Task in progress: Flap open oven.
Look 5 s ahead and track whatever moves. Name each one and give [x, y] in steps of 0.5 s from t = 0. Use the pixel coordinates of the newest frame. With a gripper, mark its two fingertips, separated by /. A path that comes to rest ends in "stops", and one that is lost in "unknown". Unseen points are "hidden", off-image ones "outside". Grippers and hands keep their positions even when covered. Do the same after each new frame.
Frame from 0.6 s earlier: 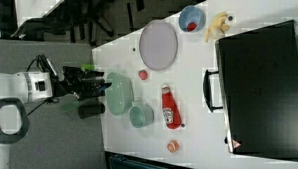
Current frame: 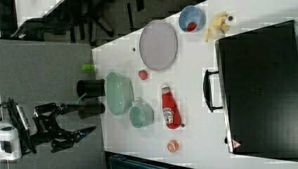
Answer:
oven door with black handle: [219, 92] [219, 92] [219, 92] [219, 92] [219, 92] [219, 92] [219, 92] [219, 92] [213, 91] [209, 89] [210, 89]
black robot gripper: [96, 127]/[84, 107] [110, 120]/[104, 111] [133, 114]/[130, 110] [162, 107]/[159, 105] [192, 101]/[188, 100] [209, 96]/[205, 97] [213, 94]/[209, 94] [218, 92]/[213, 92] [206, 91]/[202, 91] [199, 91]/[196, 92] [201, 95]/[199, 95]

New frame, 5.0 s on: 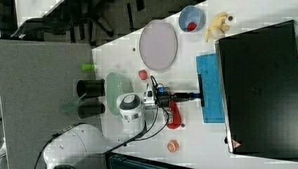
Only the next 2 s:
black robot gripper: [202, 96]/[199, 96] [189, 91]/[186, 91] [176, 87]/[173, 87] [151, 91]/[148, 89] [126, 94]/[123, 90]

